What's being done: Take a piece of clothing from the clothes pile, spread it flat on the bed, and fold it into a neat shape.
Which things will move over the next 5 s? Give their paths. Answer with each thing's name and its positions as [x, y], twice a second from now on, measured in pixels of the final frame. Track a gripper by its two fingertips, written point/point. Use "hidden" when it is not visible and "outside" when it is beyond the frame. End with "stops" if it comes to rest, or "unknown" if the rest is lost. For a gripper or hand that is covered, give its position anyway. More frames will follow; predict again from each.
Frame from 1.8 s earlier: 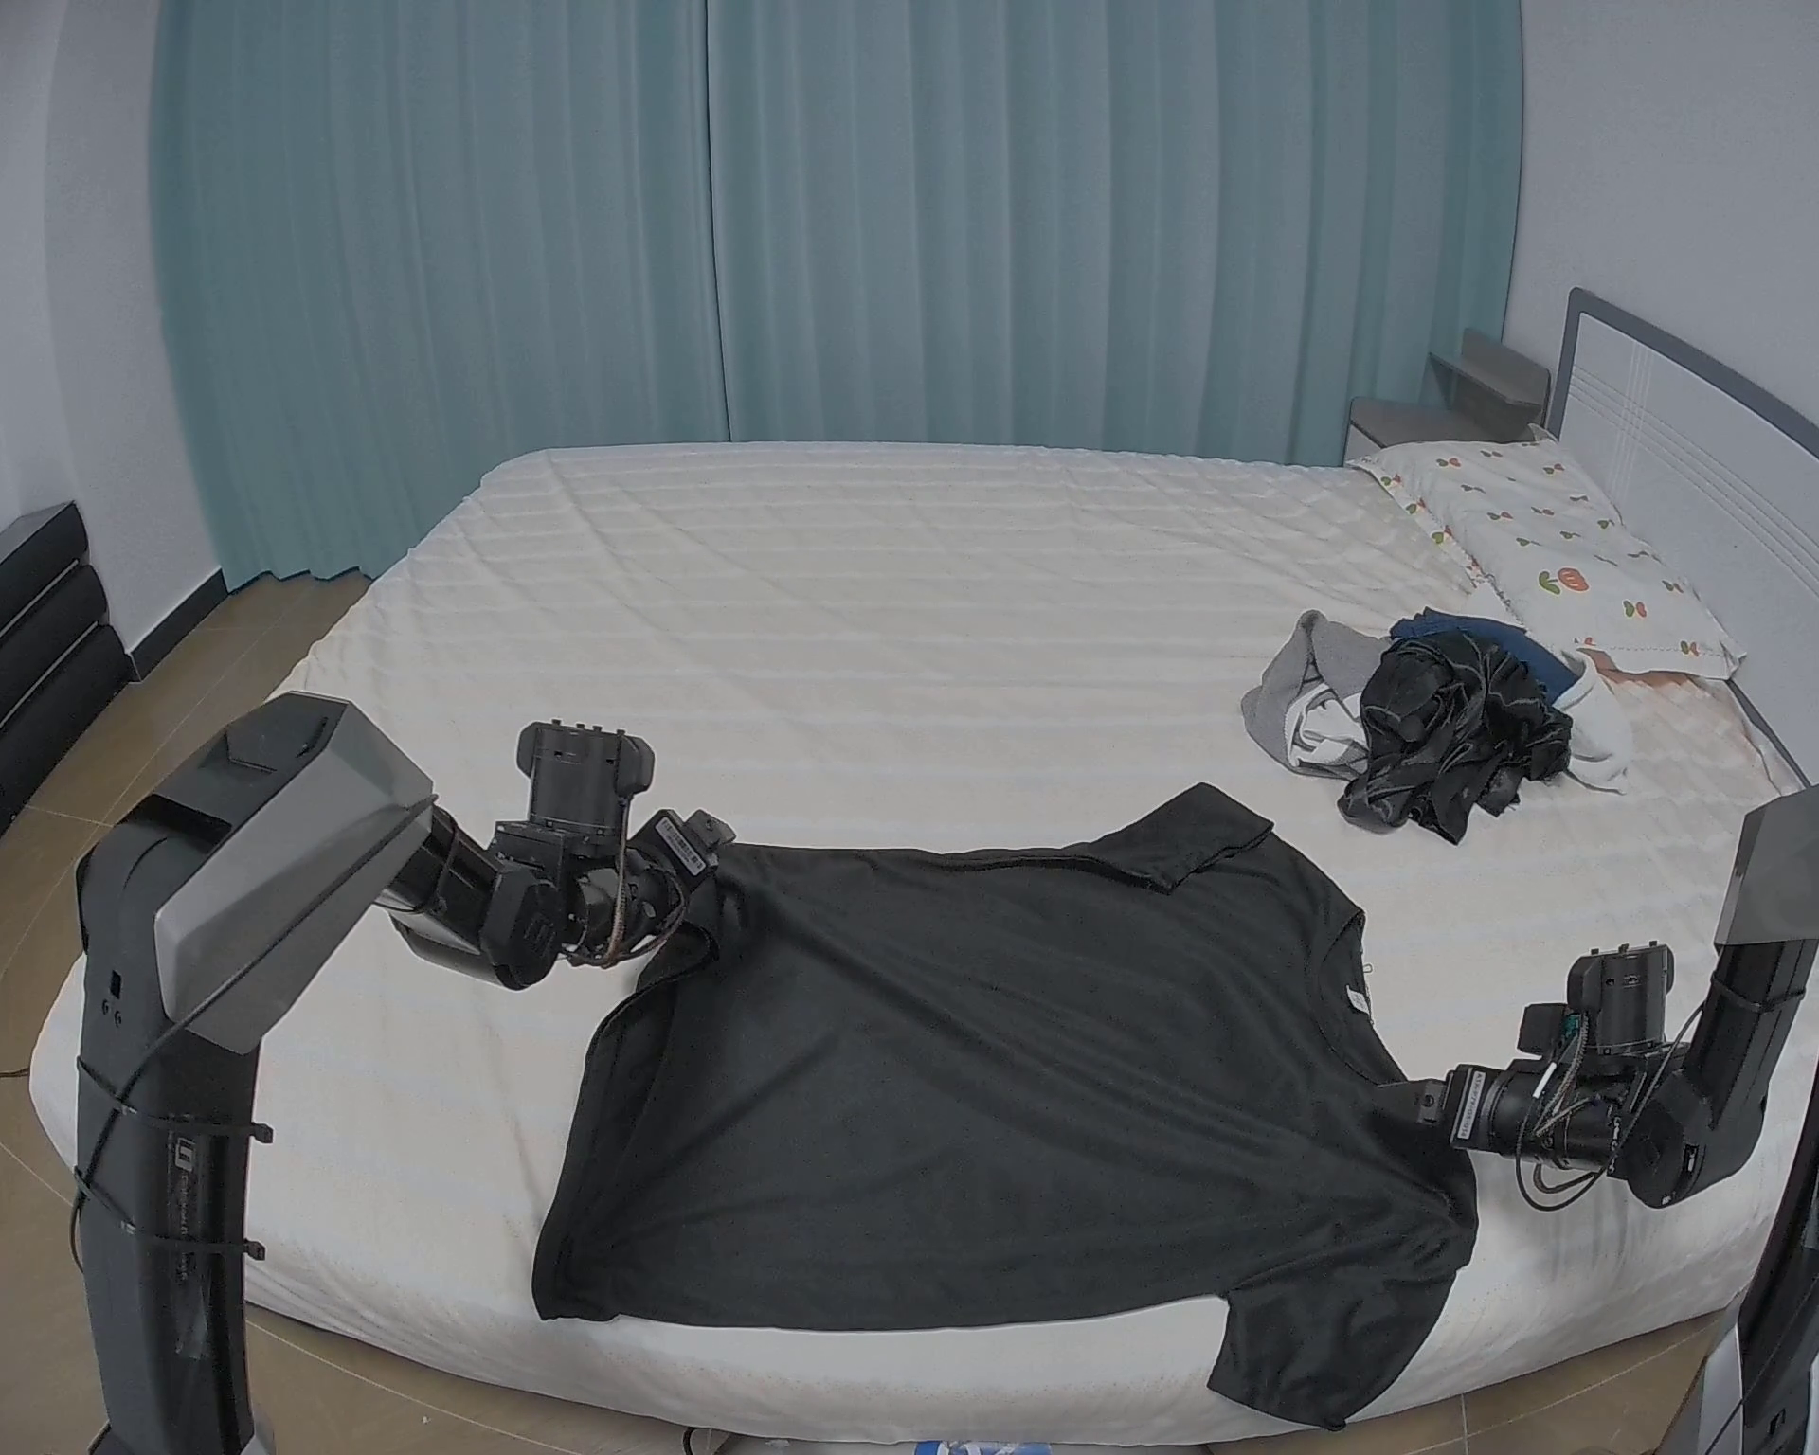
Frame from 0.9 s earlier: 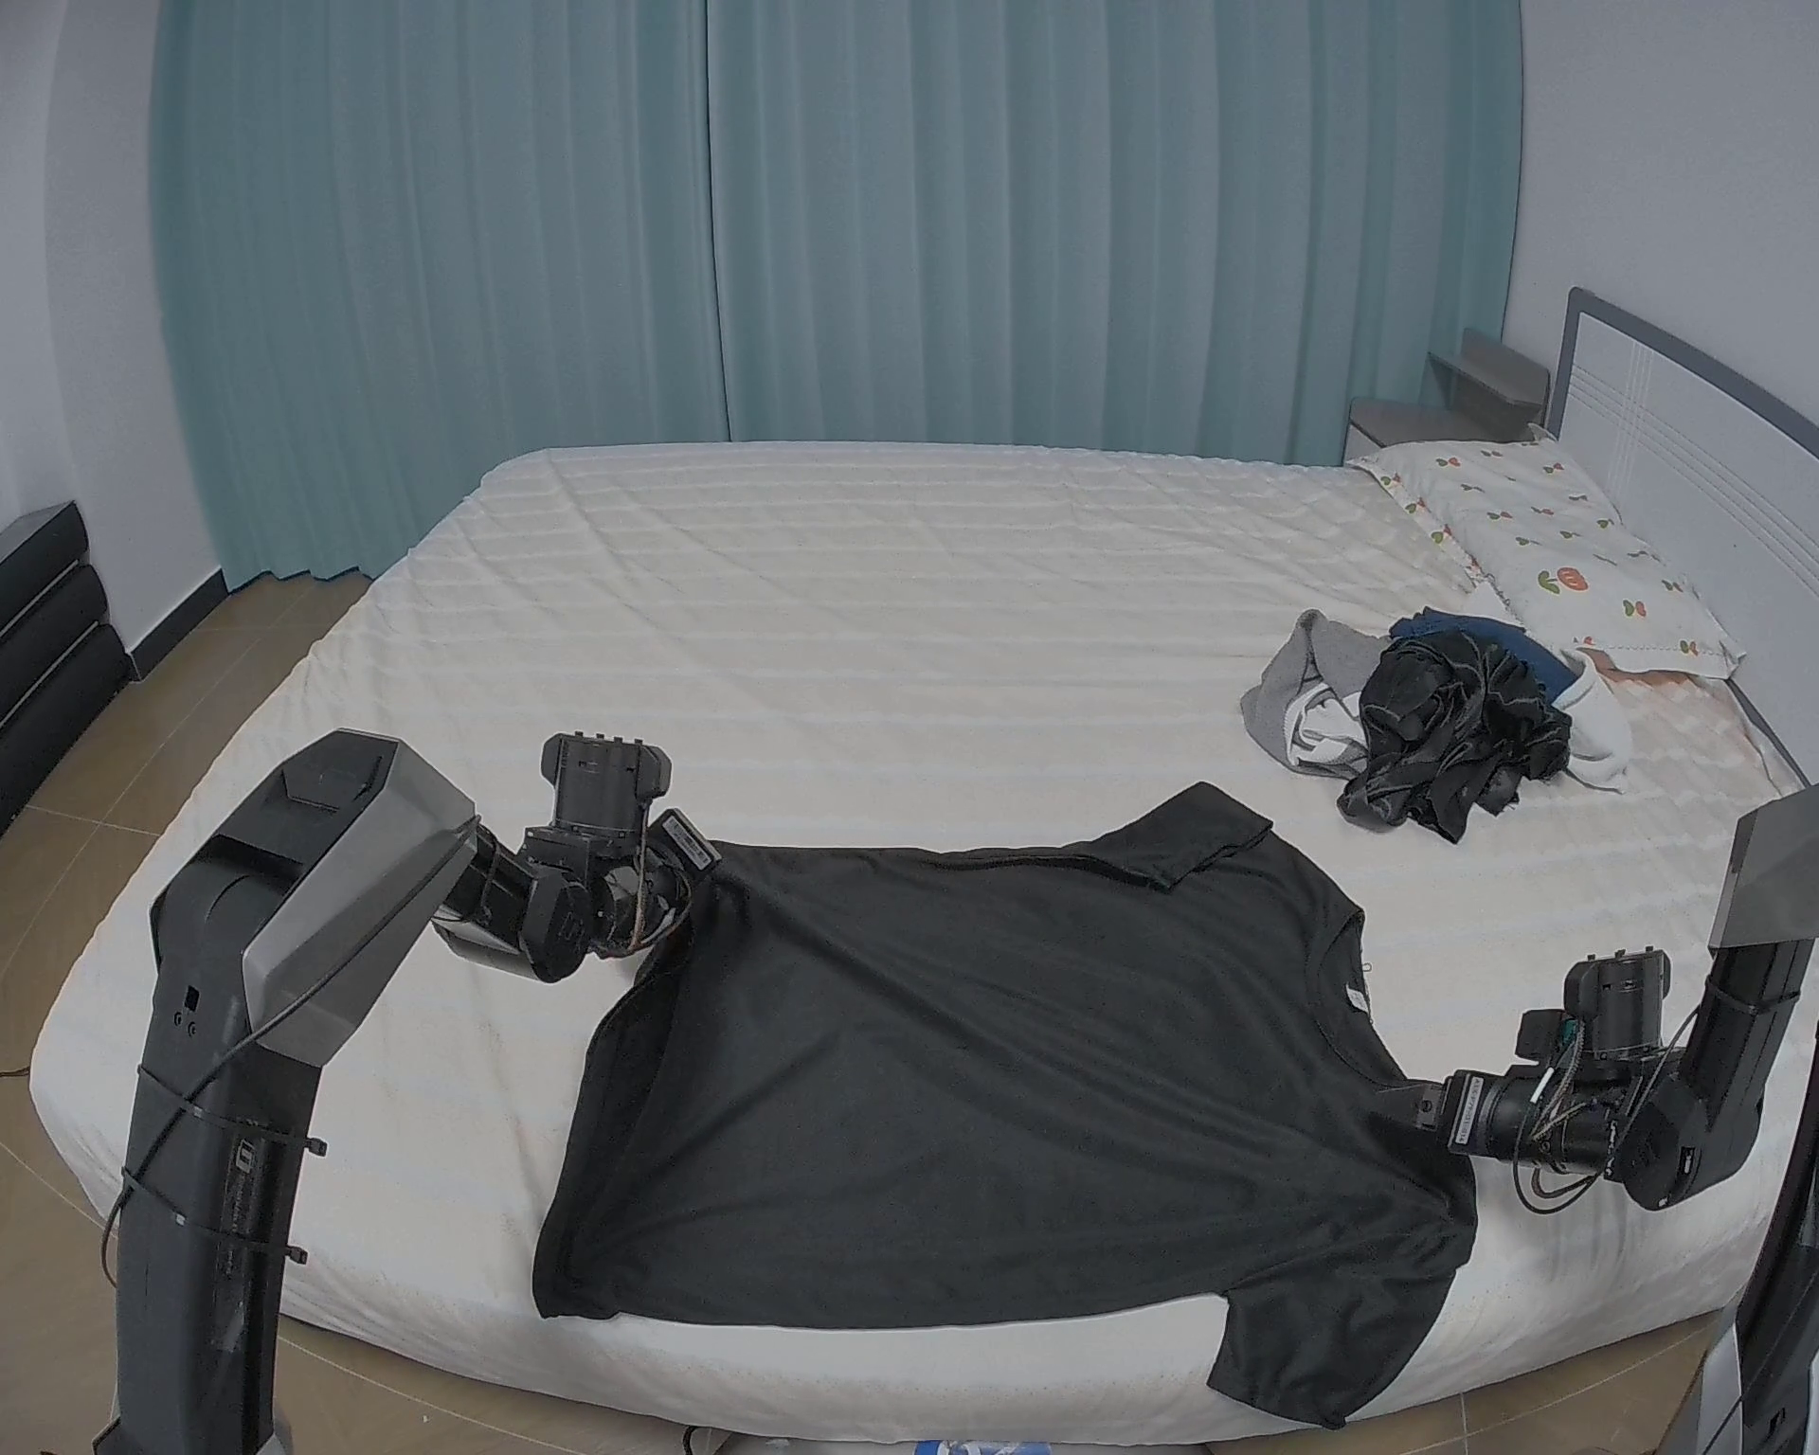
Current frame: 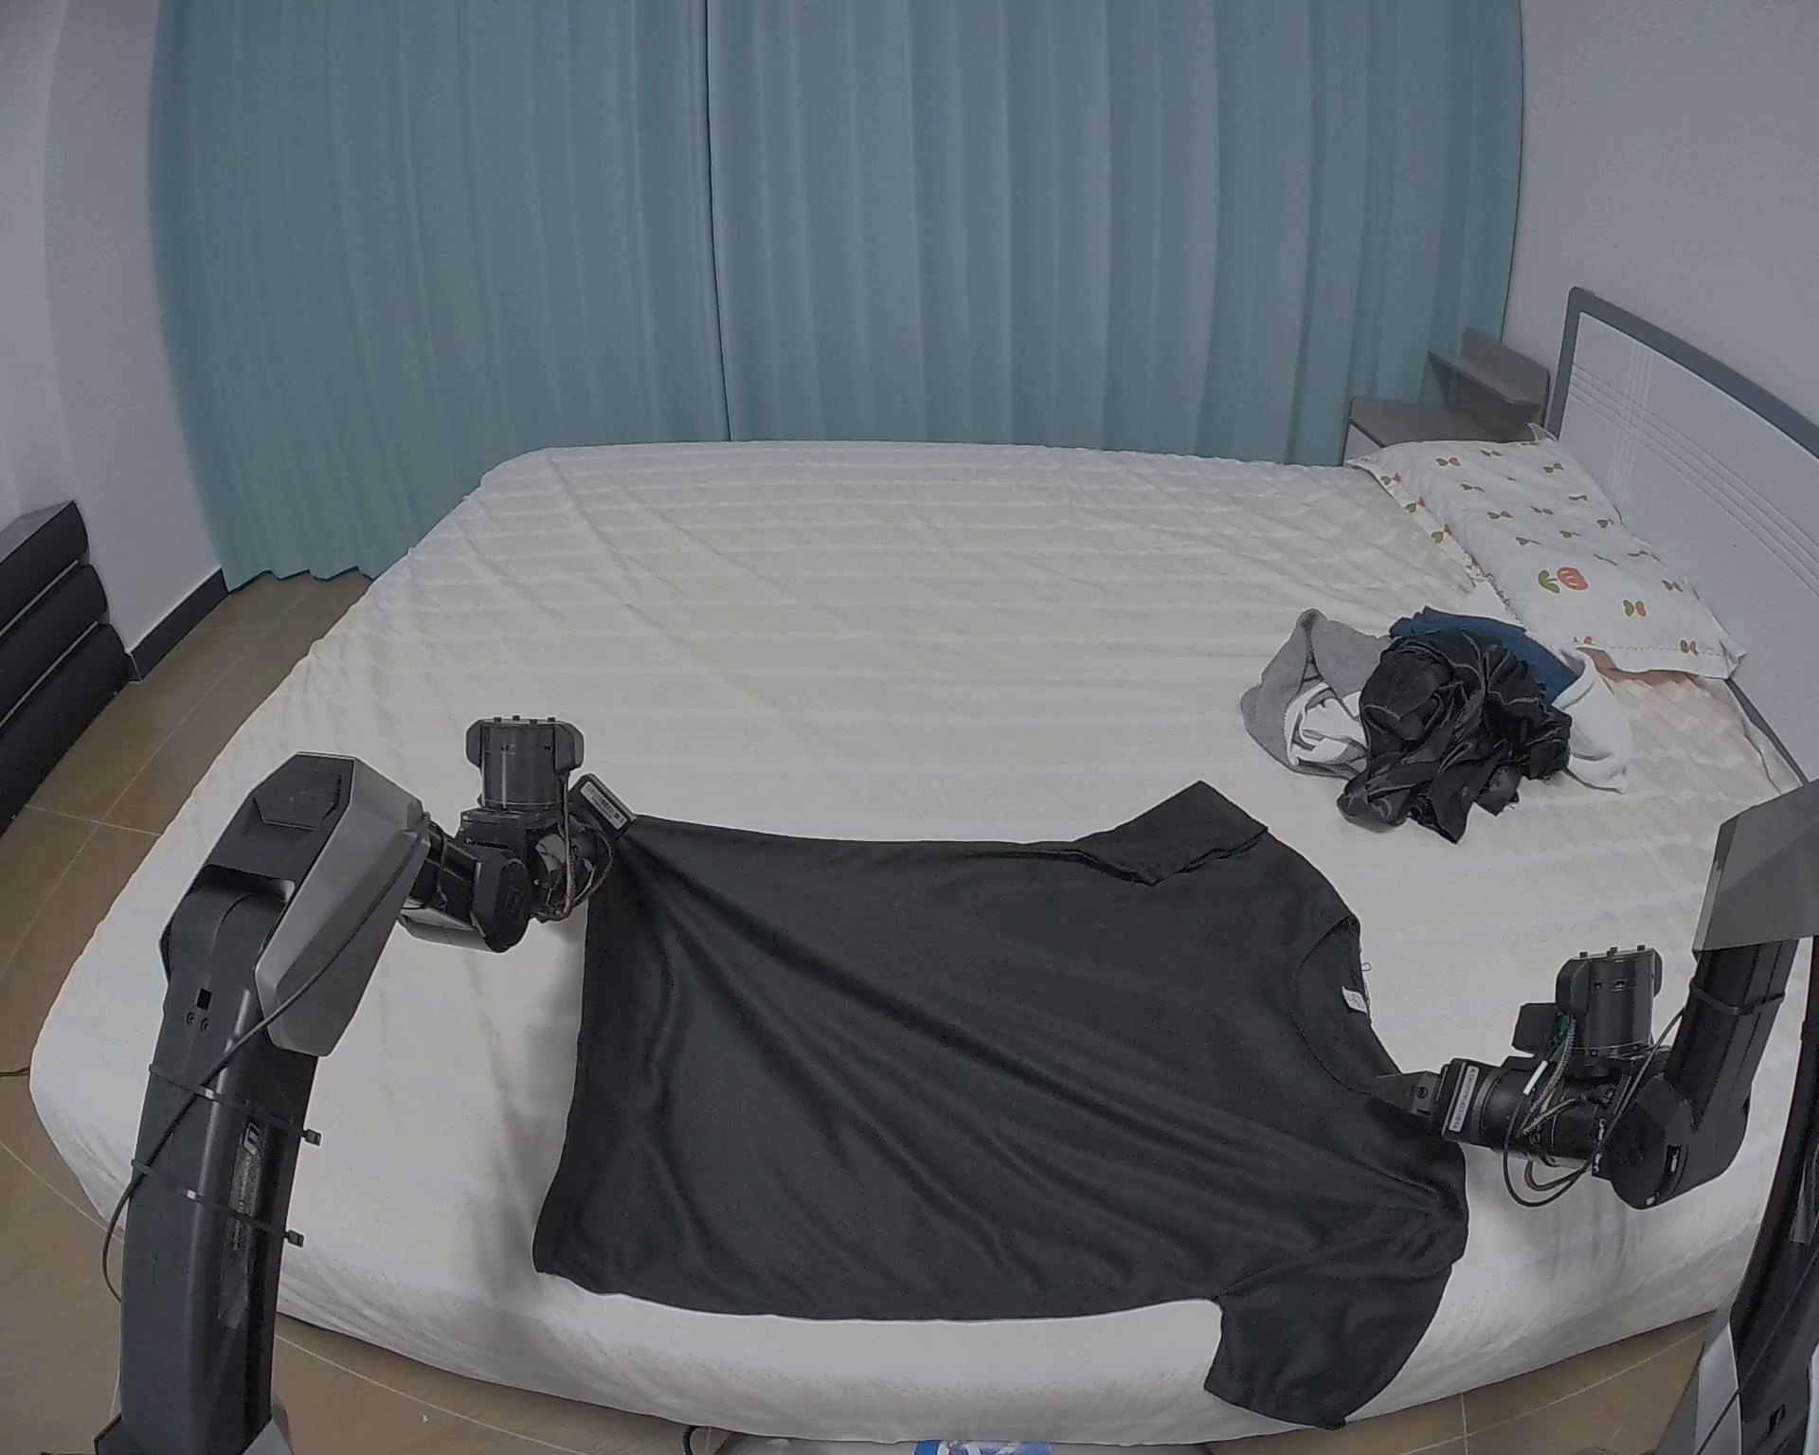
black T-shirt: [1003, 1080] [1003, 1080] [1003, 1080] [1005, 1062] [1006, 1044] [1004, 1041] [999, 1043] [996, 1043] [994, 1046] [993, 1058] [1000, 1063]
robot's left gripper: [589, 837]/[606, 817] [543, 891]/[612, 812] [510, 982]/[578, 898] [517, 1152]/[593, 1074] [539, 1205]/[626, 1137] [571, 1192]/[583, 1183] [533, 1217]/[539, 1215] [519, 1217]/[525, 1215] [504, 1223]/[510, 1221] [467, 1240]/[474, 1239] [440, 1249]/[514, 1237]
robot's right gripper: [1383, 1076]/[1472, 1098] [1386, 1067]/[1472, 1093] [1386, 1069]/[1473, 1095] [1385, 1068]/[1472, 1093] [1384, 1069]/[1472, 1094] [1389, 1078]/[1477, 1101] [1368, 1136]/[1461, 1146] [1363, 1167]/[1436, 1173] [1415, 1213]/[1421, 1212] [1434, 1219]/[1440, 1217] [1402, 1217]/[1465, 1203]

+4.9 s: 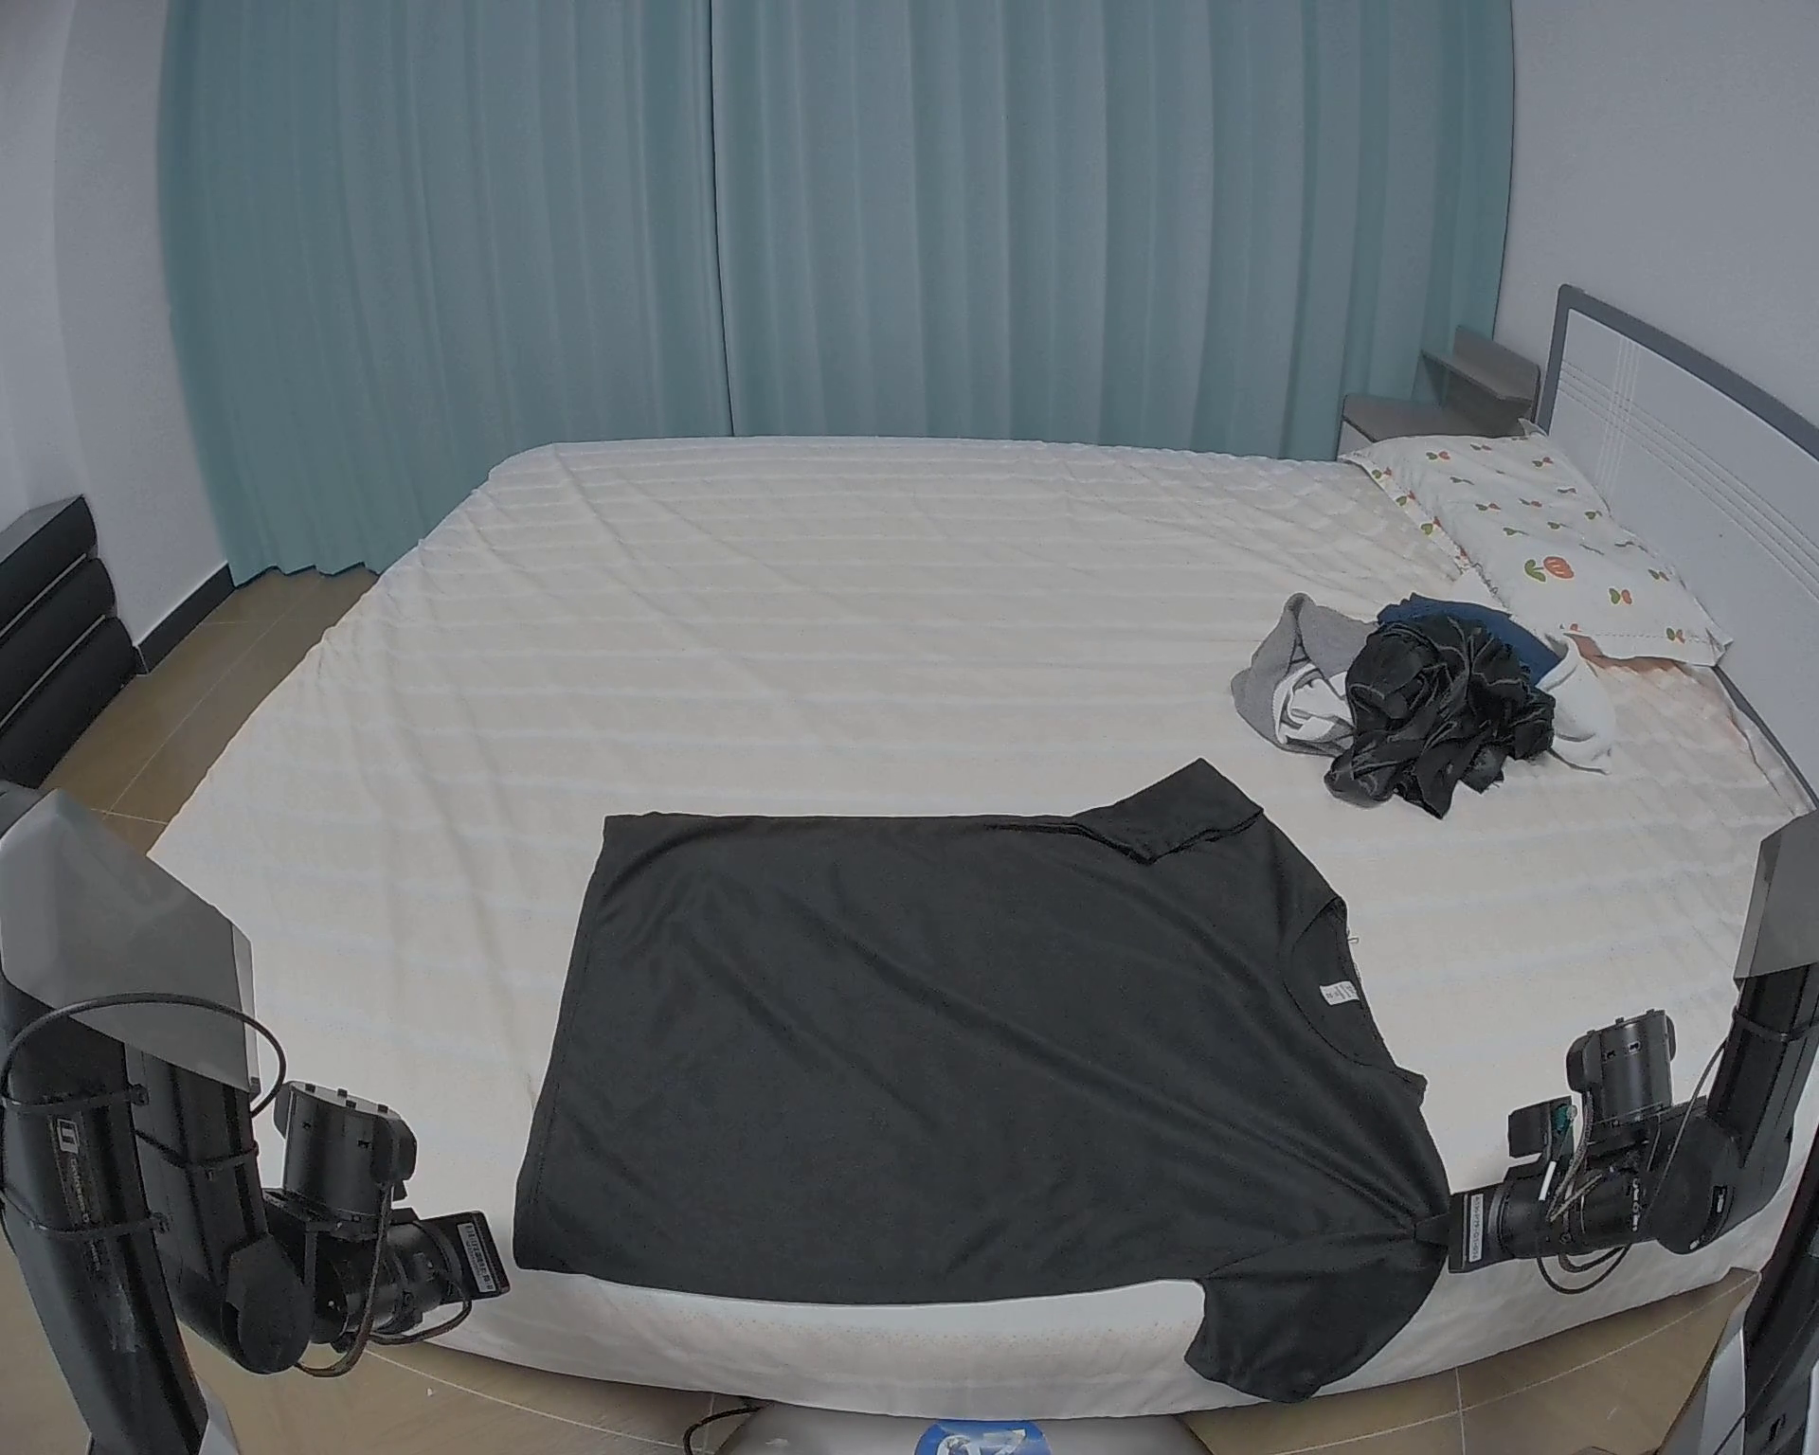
black T-shirt: [998, 1063] [1010, 1065] [1022, 1067] [1034, 1069] [1034, 1088] stops
robot's left gripper: [460, 1247]/[489, 1242] [437, 1220]/[550, 1196] [431, 1178]/[530, 1135] [442, 1155]/[525, 1087] [478, 1163]/[559, 1089] [483, 1177]/[565, 1108] [489, 1175]/[566, 1101] [491, 1164]/[563, 1084] stops
robot's right gripper: [1420, 1219]/[1447, 1213] [1424, 1112]/[1517, 1117] [1393, 968]/[1470, 1023] [1299, 839]/[1376, 915] [1208, 786]/[1281, 860] [1167, 817]/[1239, 881] [1191, 804]/[1259, 872] [1195, 826]/[1267, 896] [1160, 816]/[1231, 884] [1139, 660]/[1195, 721] [1117, 694]/[1194, 717]

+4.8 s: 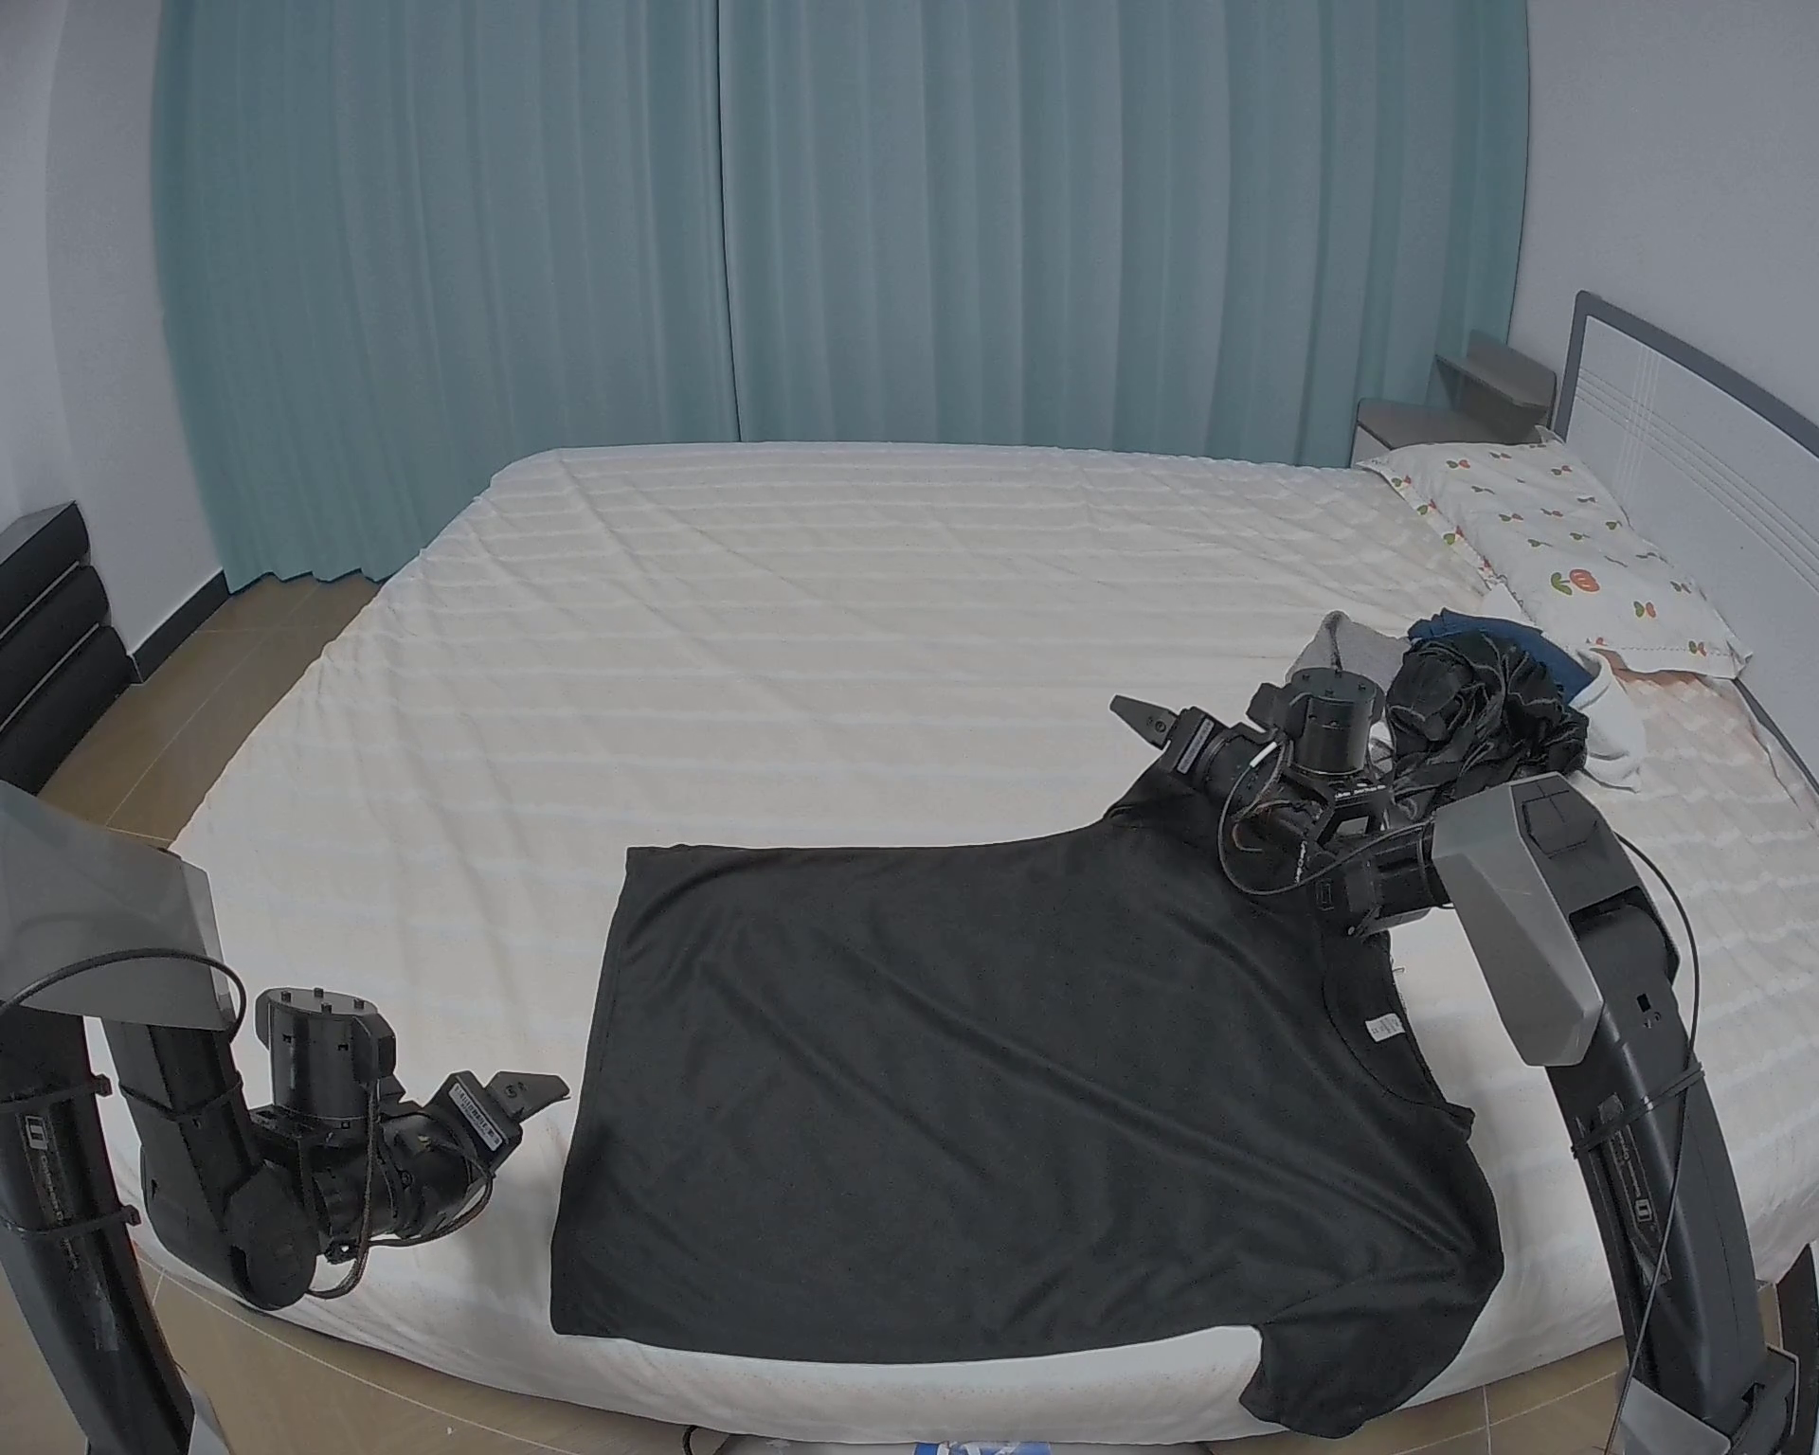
robot's left gripper: [491, 1167]/[563, 1087] [490, 1168]/[562, 1088] [491, 1169]/[563, 1089] [492, 1173]/[564, 1093] [493, 1175]/[565, 1096] [493, 1177]/[565, 1097] [494, 1179]/[567, 1100] [494, 1180]/[567, 1101] [490, 1157]/[561, 1076] [507, 986]/[571, 898] [576, 859]/[641, 776]
robot's right gripper: [1121, 700]/[1191, 740] [1108, 712]/[1193, 721] [1134, 731]/[1223, 736] [1140, 657]/[1214, 694] [1243, 702]/[1307, 754] [1248, 761]/[1316, 803] [1261, 807]/[1288, 823] [1302, 789]/[1306, 791] [1323, 780]/[1327, 783] stops

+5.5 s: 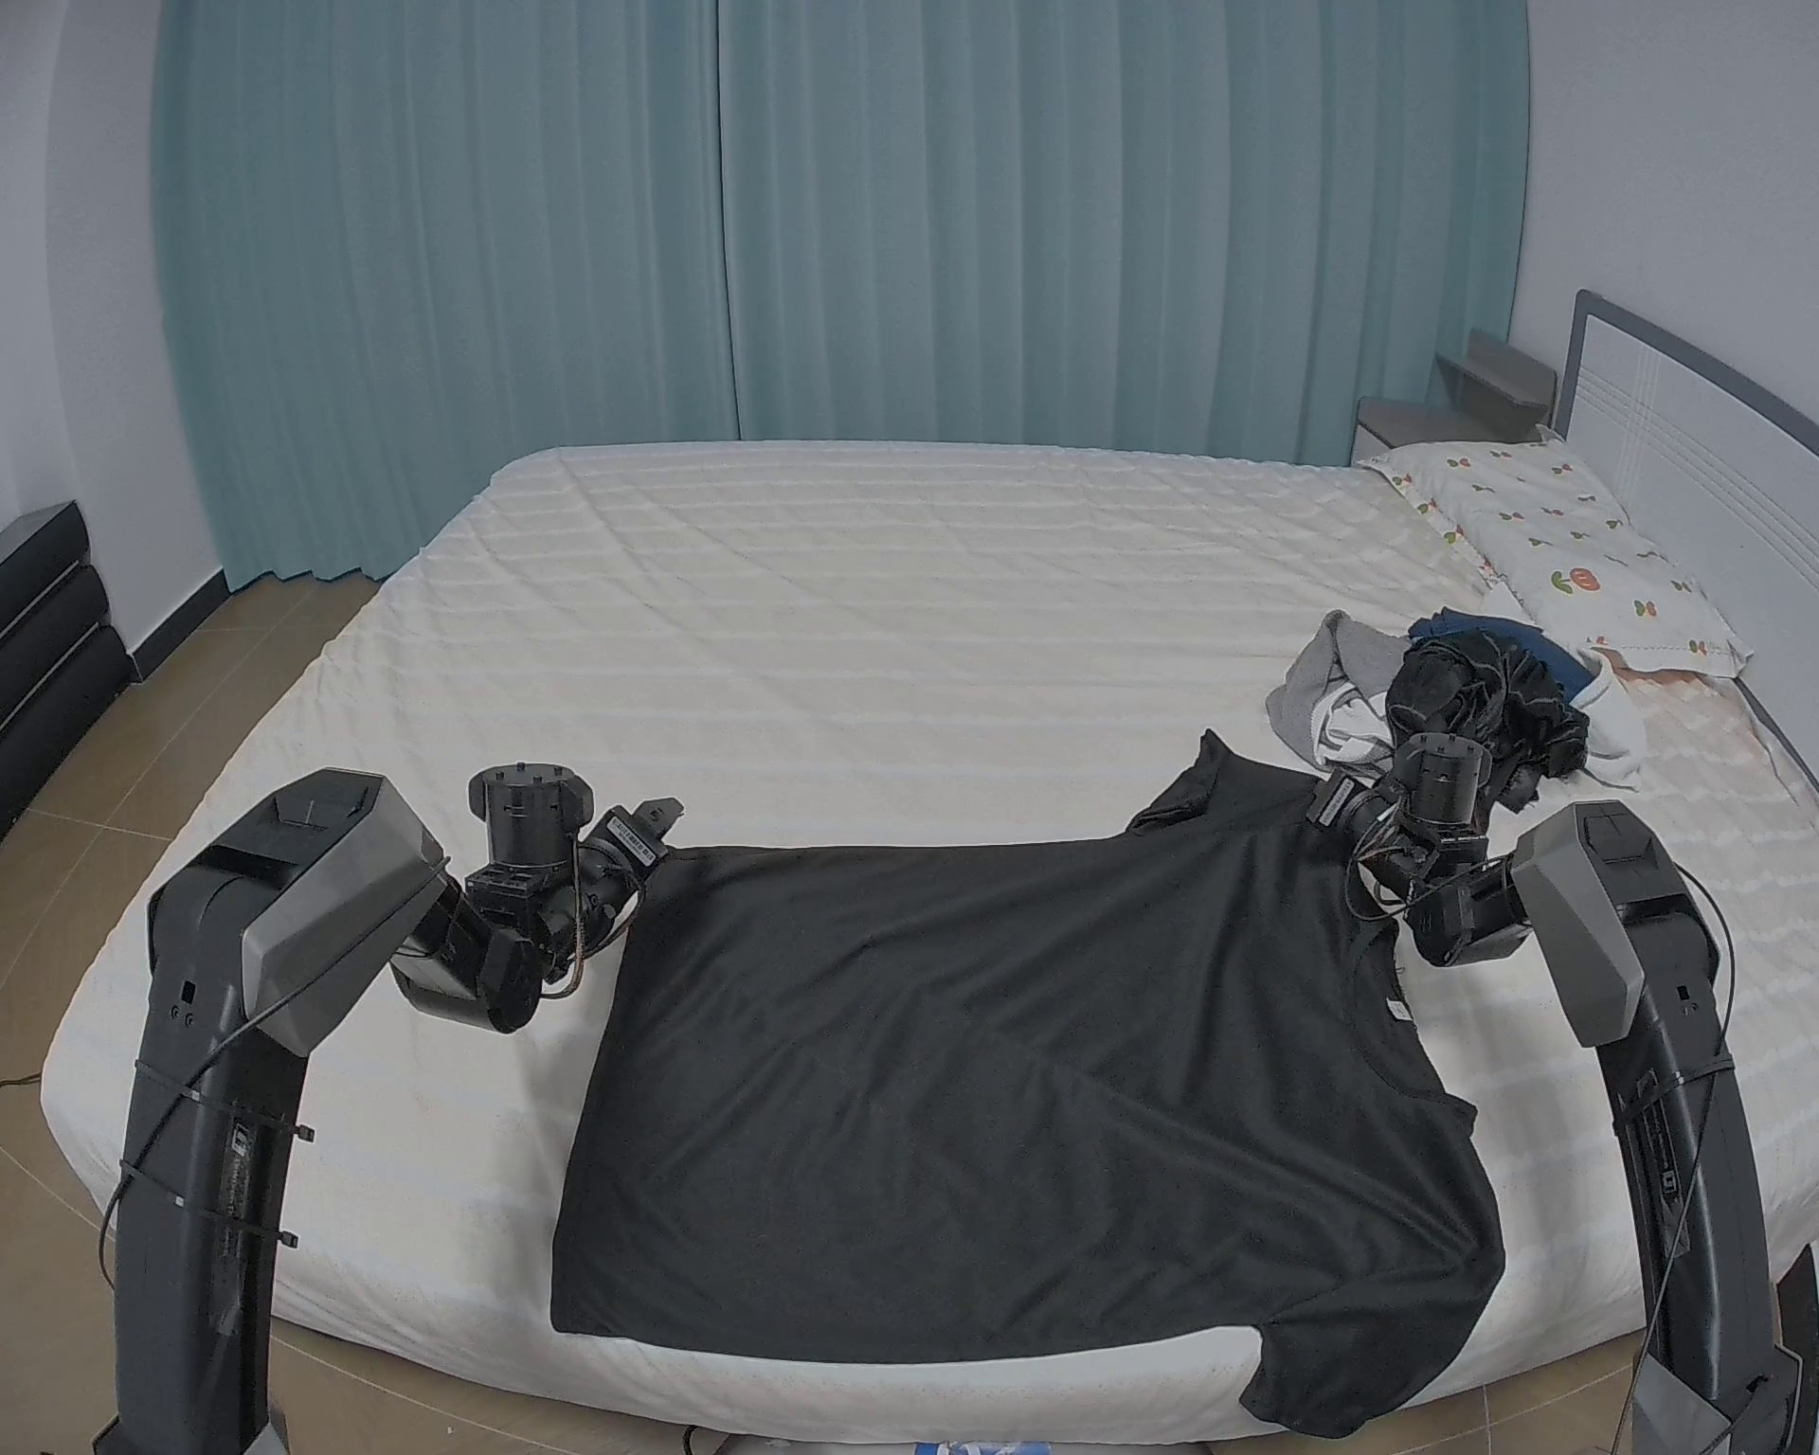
black T-shirt: [1046, 1091] [1046, 1091] [1040, 1083] [1034, 1071] [1037, 1086] [1037, 1086] [1037, 1064] [1037, 1038] [1037, 1012] [1017, 1014] [1000, 1017]
robot's left gripper: [613, 883]/[677, 808] [646, 883]/[685, 839] [631, 832]/[634, 828] [613, 823]/[616, 819] [592, 859]/[643, 796] [554, 881]/[619, 798] [535, 980]/[608, 893] [547, 1127]/[627, 1044] [559, 1166]/[635, 1081] [557, 1169]/[634, 1083] [542, 1163]/[623, 1088]
robot's right gripper: [1331, 780]/[1335, 782] [1322, 777]/[1326, 780] [1330, 748]/[1334, 751] [1336, 745]/[1340, 748] [1298, 751]/[1359, 794] [1340, 779]/[1407, 830] [1384, 886]/[1454, 943] [1400, 1008]/[1460, 1074] [1397, 1030]/[1458, 1094] [1396, 1034]/[1458, 1098] [1382, 1052]/[1447, 1112]

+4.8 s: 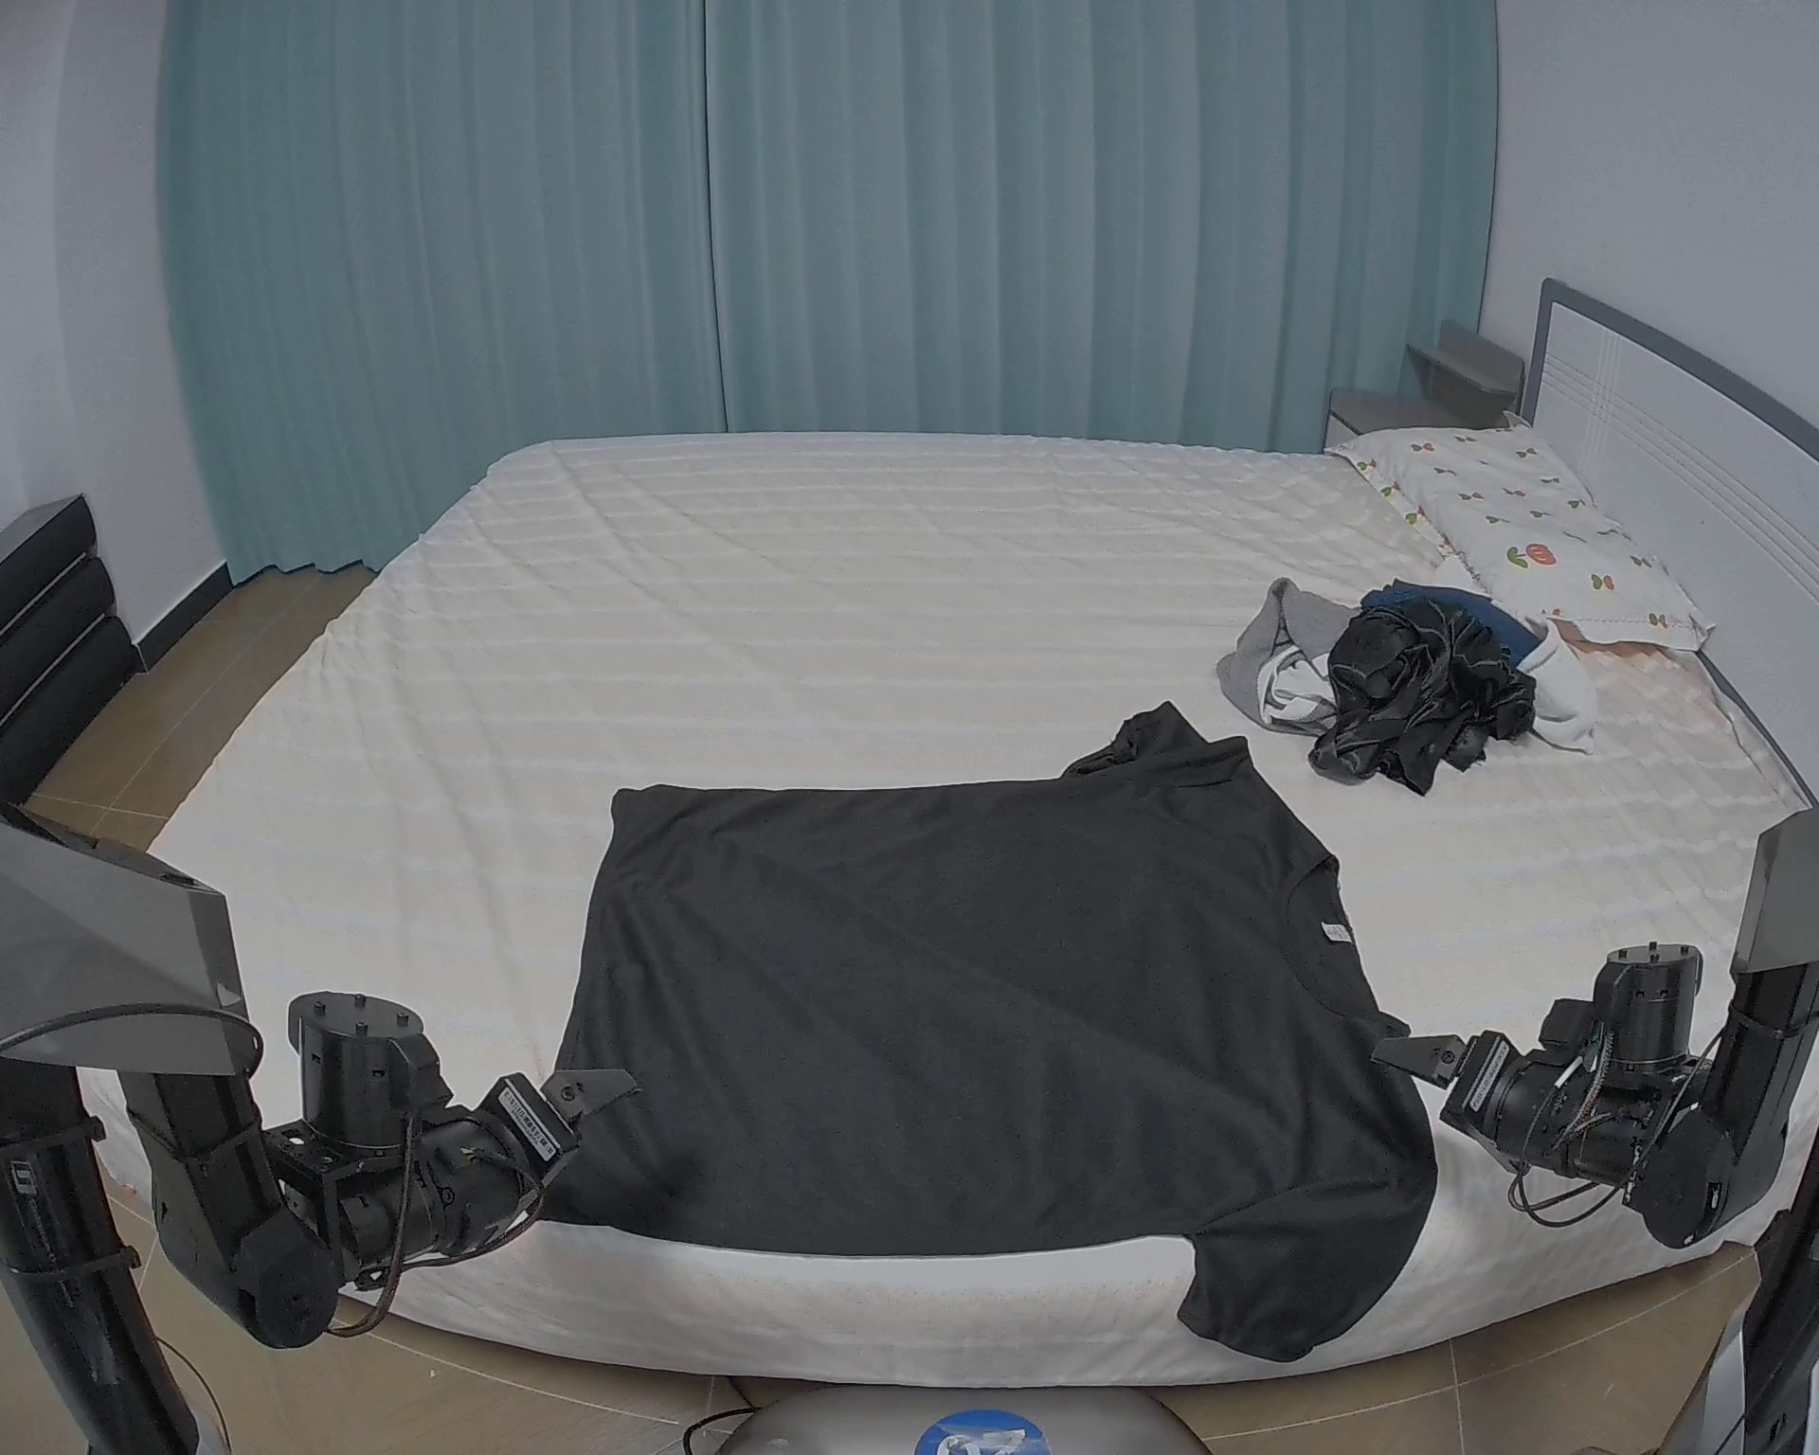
robot's left gripper: [549, 1165]/[626, 1080] [525, 1188]/[614, 1140] [522, 1200]/[619, 1174] [532, 1199]/[627, 1171] [548, 1184]/[624, 1157] [559, 1188]/[564, 1186] [551, 1177]/[556, 1174] stops
robot's right gripper: [1384, 1042]/[1448, 1104] [1383, 1050]/[1447, 1109] [1381, 1056]/[1446, 1115] [1380, 1057]/[1445, 1116] [1376, 1060]/[1441, 1119] [1376, 1068]/[1441, 1125] [1380, 1096]/[1450, 1140] [1374, 1120]/[1420, 1146] [1408, 1060]/[1412, 1063] [1372, 1012]/[1430, 1053] [1374, 1110]/[1432, 1136]

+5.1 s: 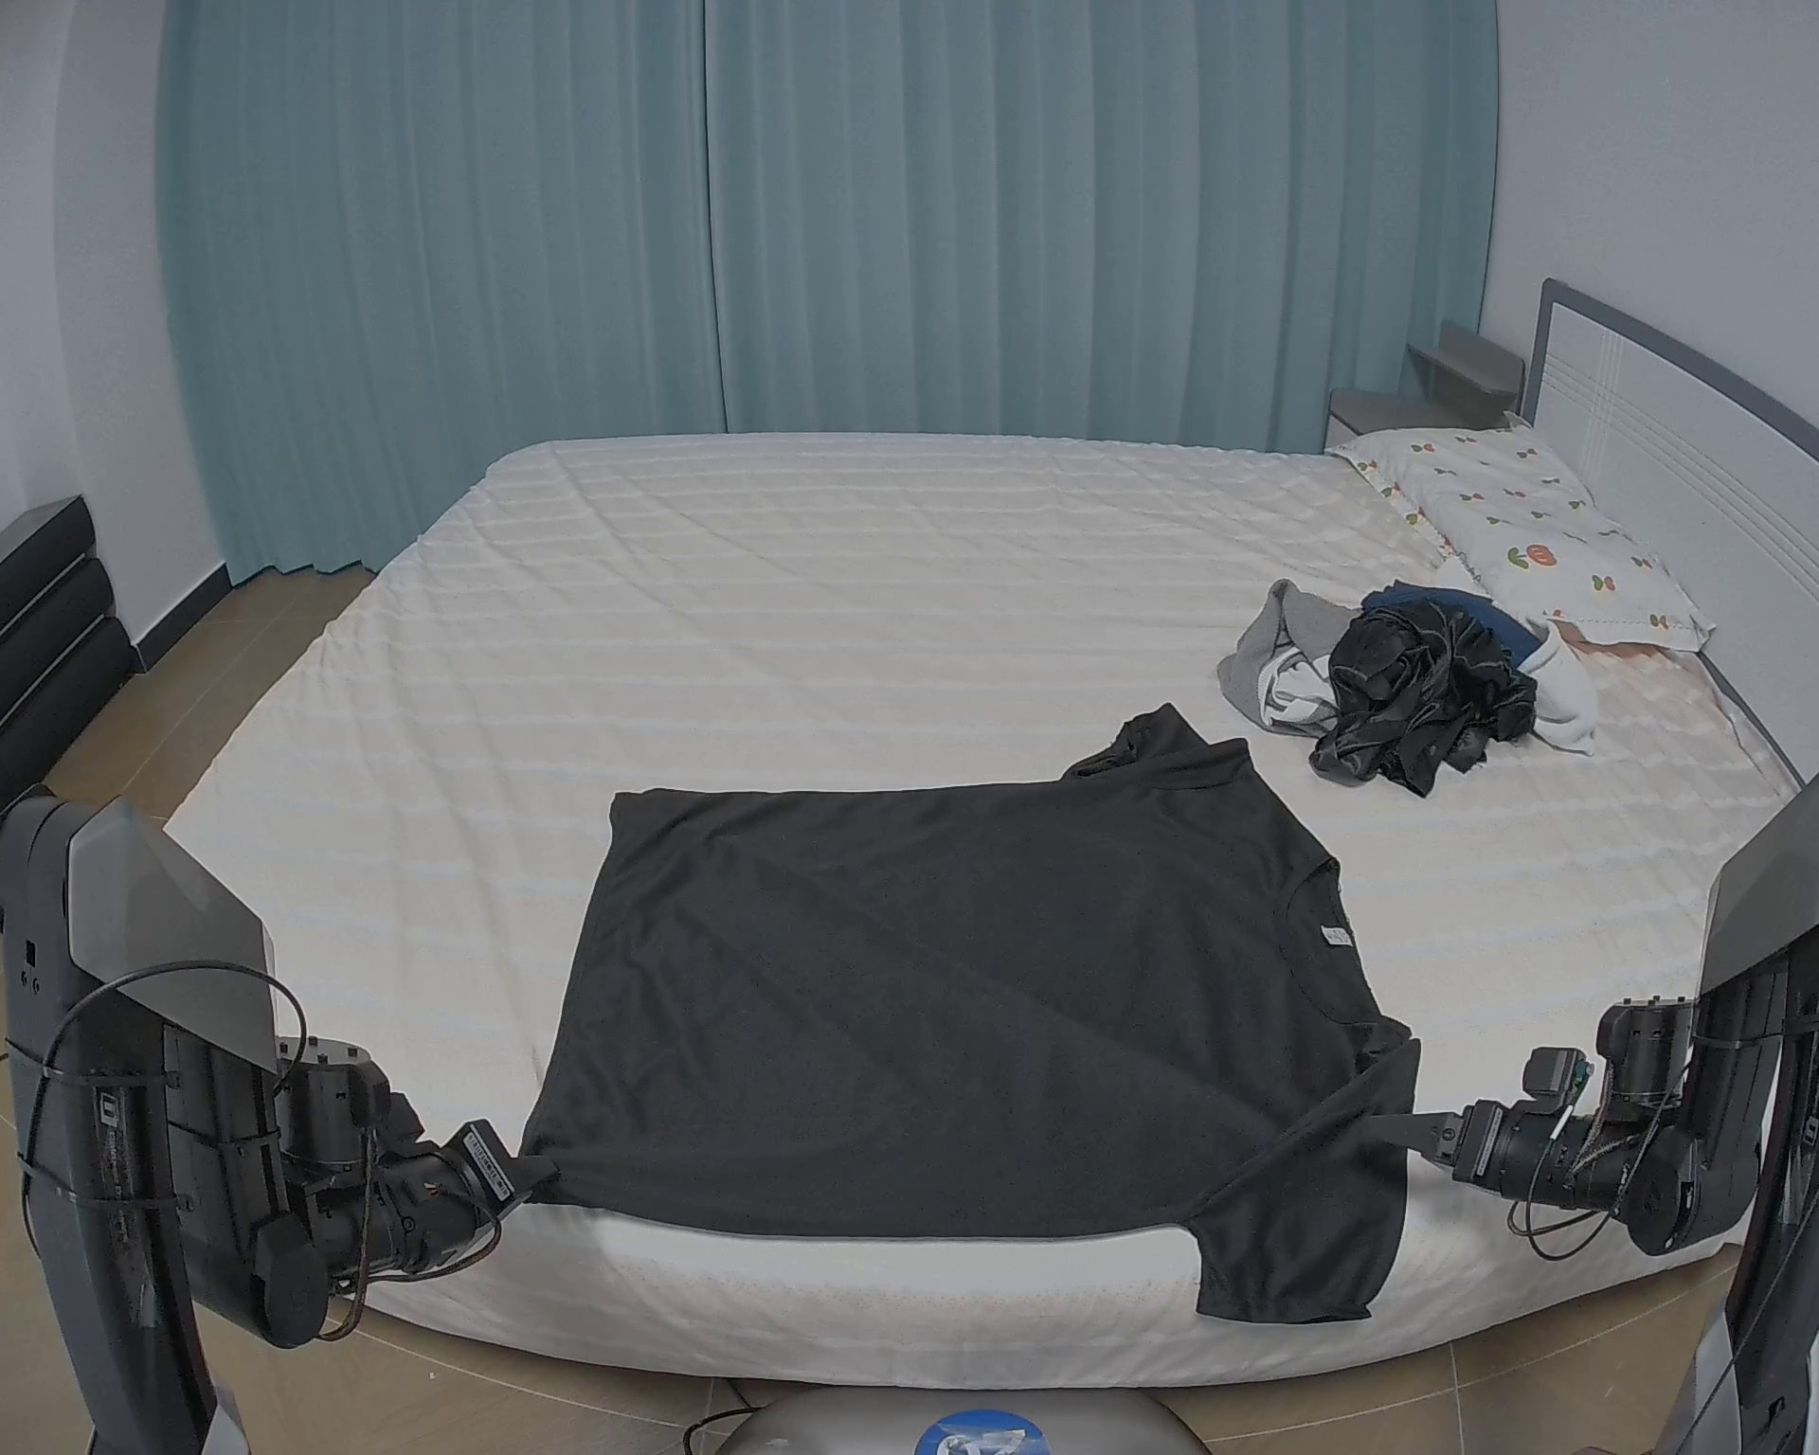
black T-shirt: [992, 1009] [992, 1009] [993, 1009] [994, 1009] [995, 1012] [997, 1024] [998, 1040] [995, 1066] [995, 1071] [1002, 1049] [1001, 1024]
robot's left gripper: [545, 1166]/[549, 1162] [545, 1167]/[550, 1163] [545, 1167]/[549, 1164] [524, 1155]/[529, 1151] [516, 1172]/[521, 1169] [523, 1199]/[529, 1197] [521, 1235]/[527, 1233] [518, 1281]/[524, 1281] [513, 1273]/[520, 1273] [512, 1168]/[518, 1165] [499, 1111]/[504, 1107]
robot's right gripper: [1369, 1119]/[1427, 1143] [1350, 1140]/[1399, 1155] [1397, 1152]/[1401, 1153] [1429, 1154]/[1433, 1154] [1444, 1195]/[1448, 1194] [1455, 1221]/[1458, 1220] [1458, 1238]/[1462, 1236] [1460, 1269]/[1464, 1267] [1475, 1257]/[1478, 1255] [1473, 1210]/[1476, 1209] [1464, 1106]/[1467, 1107]

